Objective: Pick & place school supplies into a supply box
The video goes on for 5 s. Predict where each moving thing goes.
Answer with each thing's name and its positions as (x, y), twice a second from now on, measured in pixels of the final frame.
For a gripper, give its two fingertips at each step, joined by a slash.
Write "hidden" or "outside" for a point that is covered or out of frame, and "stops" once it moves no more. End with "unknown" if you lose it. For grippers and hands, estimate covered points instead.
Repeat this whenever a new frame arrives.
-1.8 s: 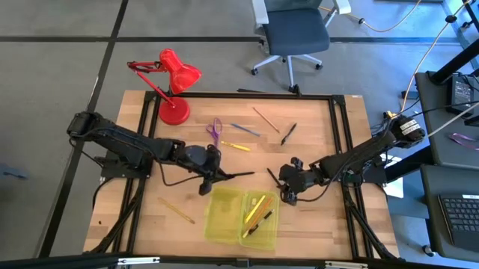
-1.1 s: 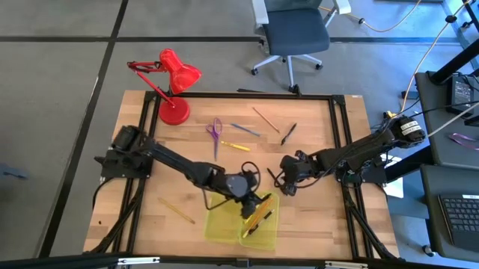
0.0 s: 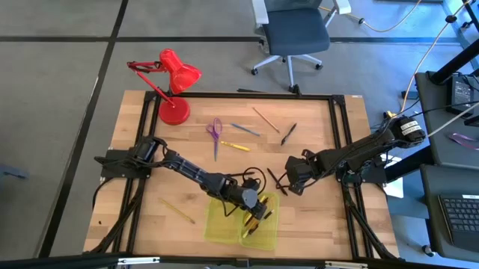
black pen: (259, 211) (261, 213) (263, 216) (263, 217) (263, 217) (263, 217) (263, 217) (263, 217) (263, 217) (263, 218) (263, 221)
black pen: (277, 182) (277, 182) (277, 182) (276, 184) (275, 188) (274, 190) (273, 190) (272, 190) stops
robot's left gripper: (261, 207)/(261, 207) (261, 207)/(264, 209) (251, 185)/(254, 189) (222, 156)/(225, 162) (219, 160)/(221, 165) stops
robot's right gripper: (291, 176)/(294, 170) (290, 177)/(293, 171) (285, 185)/(287, 179) (285, 191)/(287, 185) (284, 192)/(286, 186) (285, 189)/(287, 185) (281, 191)/(281, 188) (280, 192)/(280, 187) (277, 192)/(276, 186) (281, 193)/(281, 187) (280, 193)/(280, 191)

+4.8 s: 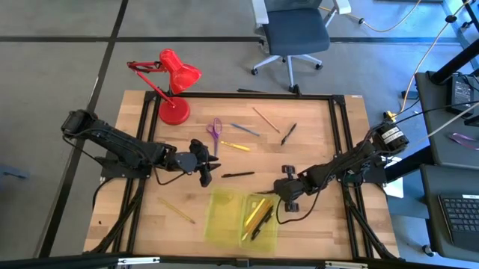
black pen: (270, 192) (268, 191) (265, 190) (262, 206) (259, 225) (257, 227) (256, 224) stops
robot's left gripper: (219, 159)/(221, 164) (219, 160)/(221, 164) (219, 160)/(221, 164) (219, 162)/(221, 167) (220, 167)/(221, 171) (220, 168)/(220, 173) (220, 170)/(220, 174) (221, 171)/(222, 176) (223, 172)/(223, 177) (223, 168)/(223, 180) (226, 162)/(228, 172)
robot's right gripper: (281, 193)/(281, 190) (280, 192)/(280, 190) (281, 186)/(281, 185) (277, 203)/(276, 201) (272, 216)/(270, 215) (270, 217)/(269, 215) (271, 218)/(268, 214) (276, 214)/(274, 209) (274, 203)/(273, 198) (276, 196)/(275, 191) (275, 188)/(274, 183)

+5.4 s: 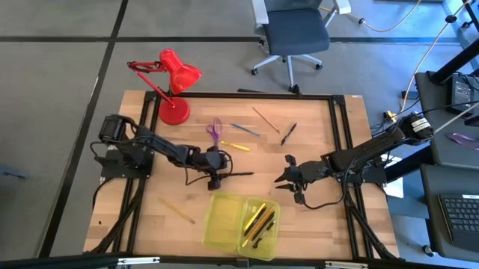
black pen: (238, 174) (237, 173) (237, 173) (247, 179) (254, 204) (260, 226) (261, 234) (259, 233) (261, 229) stops
robot's left gripper: (227, 167)/(227, 177) (227, 171)/(227, 176) (227, 173)/(227, 175) (236, 178)/(236, 179) (243, 199)/(242, 201) (252, 215)/(252, 216) (254, 221)/(253, 221) (253, 220)/(252, 221) (254, 220)/(252, 221) (255, 190)/(253, 194) (241, 165)/(240, 170)
robot's right gripper: (275, 187)/(274, 182) (276, 187)/(275, 182) (277, 187)/(276, 182) (277, 187)/(276, 182) (277, 185)/(277, 180) (276, 180)/(276, 174) (276, 180)/(276, 174) (276, 180)/(276, 174) (276, 180)/(276, 174) (274, 170)/(275, 166) (285, 142)/(288, 139)

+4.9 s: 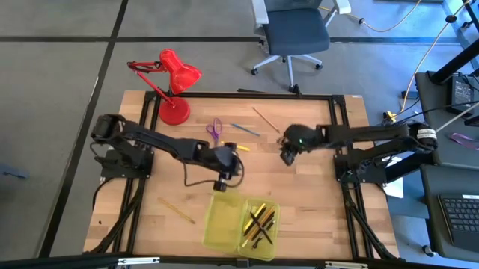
black pen with grip: (289, 134) (289, 134) (289, 134) (289, 134) (288, 133) (287, 133) (287, 134) (286, 142) (281, 142) (276, 142) (275, 145)
robot's left gripper: (241, 170)/(240, 175) (235, 161)/(235, 165) stops
robot's right gripper: (280, 149)/(283, 146) (288, 122)/(292, 120) (293, 112)/(297, 112) (289, 121)/(293, 123) (288, 127)/(292, 129) (288, 131)/(292, 132) (287, 139)/(292, 139) (287, 141)/(291, 140) (281, 140)/(285, 139) (275, 141)/(279, 140) (277, 149)/(281, 147)

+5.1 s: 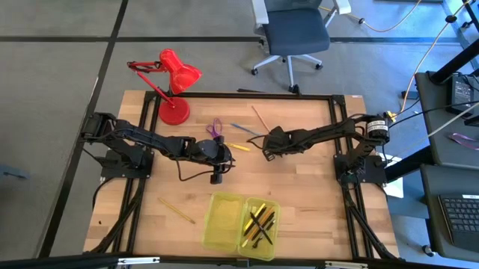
black pen with grip: (275, 146) (277, 149) (272, 171) (267, 193) (263, 213) (261, 221) (260, 222) (260, 223) (261, 221) (262, 218) (262, 216)
robot's left gripper: (235, 161)/(235, 166) (235, 161)/(235, 166) (235, 161)/(235, 166) (234, 162)/(234, 166) (233, 162)/(234, 166) (234, 172)/(234, 176) (235, 173)/(235, 176) (229, 184)/(228, 187) (201, 186)/(200, 187) (189, 207)/(189, 207) (191, 201)/(191, 204)
robot's right gripper: (278, 149)/(281, 147) (278, 150)/(280, 149) (276, 153)/(277, 152) (265, 191)/(265, 189) (269, 217)/(267, 215) (266, 222)/(264, 220) (266, 221)/(263, 219) (268, 222)/(264, 217) (265, 215)/(261, 209) (261, 208)/(258, 202) (259, 207)/(257, 202)

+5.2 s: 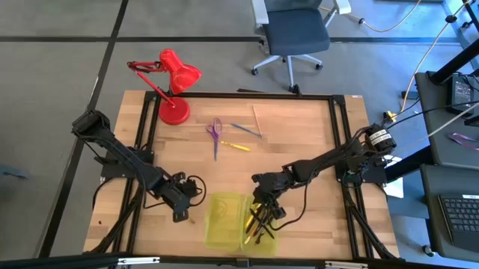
yellow pencil: (177, 211) (177, 211) hidden hidden hidden hidden hidden hidden hidden (219, 201) (239, 203)
robot's left gripper: (192, 199)/(192, 206) (192, 198)/(194, 208) (196, 215)/(193, 224) (190, 218)/(188, 223) (186, 219)/(185, 223) (187, 218)/(186, 222) (188, 220)/(188, 220) (191, 217)/(191, 217) (195, 215)/(195, 215) (229, 204)/(229, 204) (253, 223)/(253, 223)
robot's right gripper: (256, 210)/(254, 205) (259, 210)/(256, 205) (260, 210)/(257, 205) (259, 208)/(256, 203) (259, 208)/(256, 203) (259, 209)/(257, 203) (260, 208)/(258, 203) (263, 207)/(260, 201) (269, 204)/(266, 198) (279, 205)/(275, 199) (279, 195)/(276, 190)

